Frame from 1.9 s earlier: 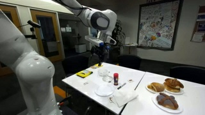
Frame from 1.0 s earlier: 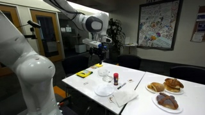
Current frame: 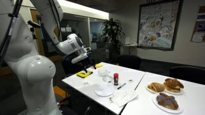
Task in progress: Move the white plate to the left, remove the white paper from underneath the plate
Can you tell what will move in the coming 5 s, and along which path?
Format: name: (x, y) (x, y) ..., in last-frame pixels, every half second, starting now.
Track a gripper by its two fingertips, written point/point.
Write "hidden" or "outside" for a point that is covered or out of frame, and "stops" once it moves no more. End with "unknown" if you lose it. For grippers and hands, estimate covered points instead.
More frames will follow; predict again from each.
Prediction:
white plate: (104, 90) (104, 90) (104, 90) (104, 90) (104, 90) (105, 90) (106, 90) (107, 91) (107, 89) (103, 85) (99, 82)
gripper: (95, 68)/(87, 72) (98, 70)/(90, 74) (99, 74)/(92, 76) (102, 80)/(95, 82) (102, 83)/(95, 84) (102, 86)/(95, 86) (99, 86)/(96, 86) (100, 86)/(99, 86) (100, 84)/(100, 84) (96, 78)/(96, 78) (94, 75)/(94, 75)

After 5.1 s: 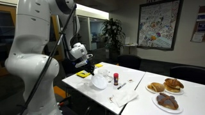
white plate: (99, 82) (97, 82) (95, 81) (93, 81) stops
gripper: (93, 75)/(93, 75) (87, 74)/(86, 74) (85, 75)/(84, 75) (87, 76)/(83, 77) (88, 71)/(82, 73) (87, 68)/(80, 69) (84, 68)/(78, 68) (84, 70)/(79, 68) (84, 70)/(79, 69) (84, 72)/(81, 69) (81, 75)/(80, 71)

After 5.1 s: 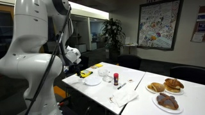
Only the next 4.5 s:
small white paper: (86, 84) (86, 84) (86, 84) (86, 84) (86, 84) (86, 84) (85, 83) (80, 83) (75, 82) (76, 81)
gripper: (81, 77)/(80, 73) (82, 82)/(81, 78) (82, 85)/(81, 80) (84, 84)/(82, 80) (84, 86)/(83, 82) (85, 85)/(84, 83) (85, 84)/(84, 83) (77, 81)/(77, 81) (74, 82)/(73, 81) (75, 81)/(72, 78)

